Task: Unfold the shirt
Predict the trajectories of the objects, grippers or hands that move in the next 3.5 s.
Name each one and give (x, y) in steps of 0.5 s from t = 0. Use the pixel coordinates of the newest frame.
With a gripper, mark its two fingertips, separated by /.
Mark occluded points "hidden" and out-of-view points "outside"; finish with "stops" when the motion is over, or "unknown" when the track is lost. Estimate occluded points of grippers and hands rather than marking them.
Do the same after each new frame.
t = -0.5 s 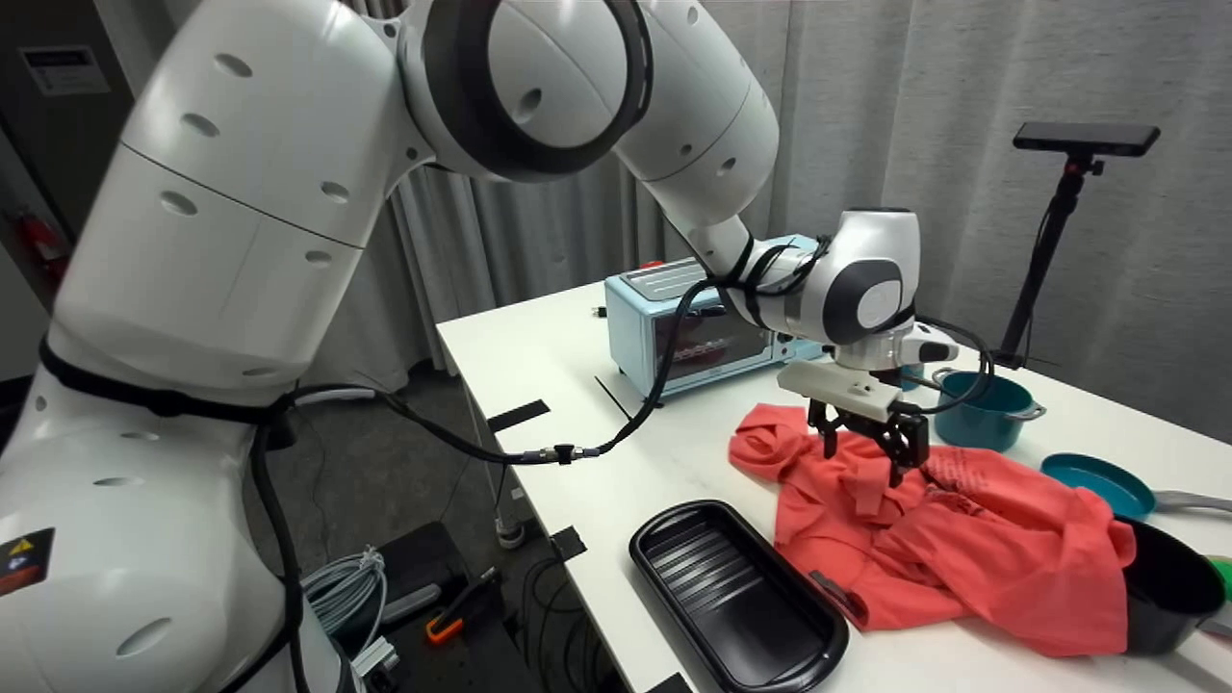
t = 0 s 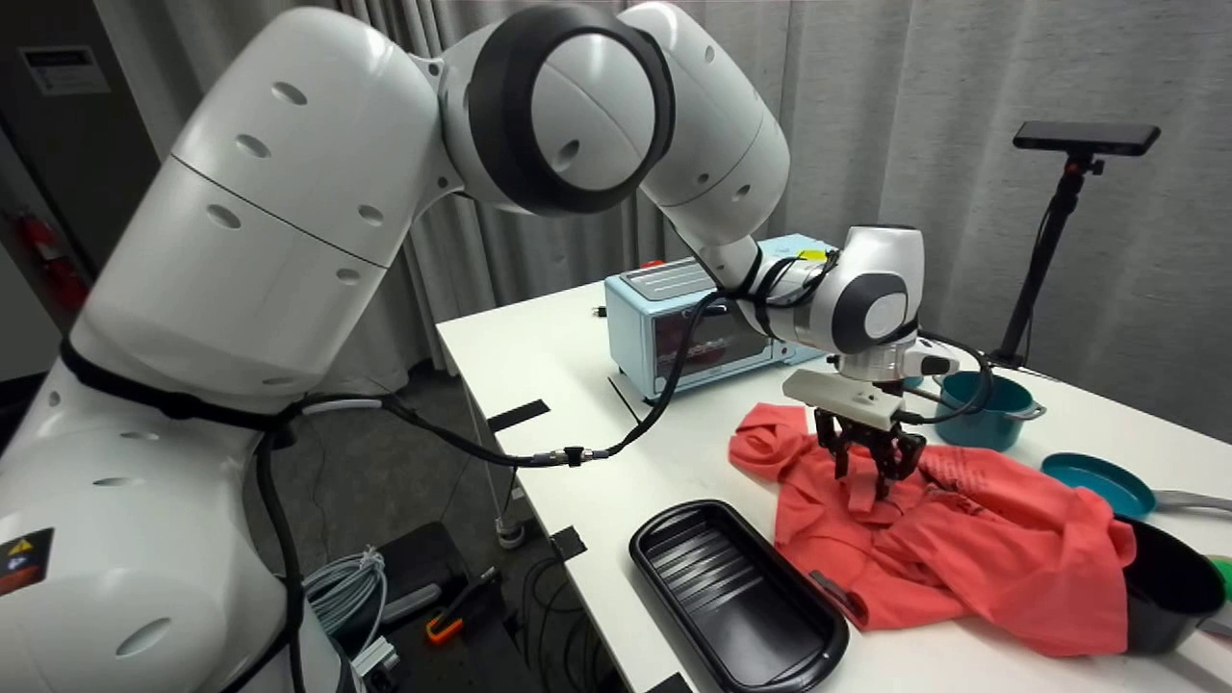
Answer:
gripper: (881, 496)/(842, 479) (863, 477)/(859, 475) (825, 470)/(821, 468) (794, 546)/(791, 543) (770, 675)/(765, 663) outside/(807, 657) (942, 570)/(876, 488) (916, 445)/(856, 386)

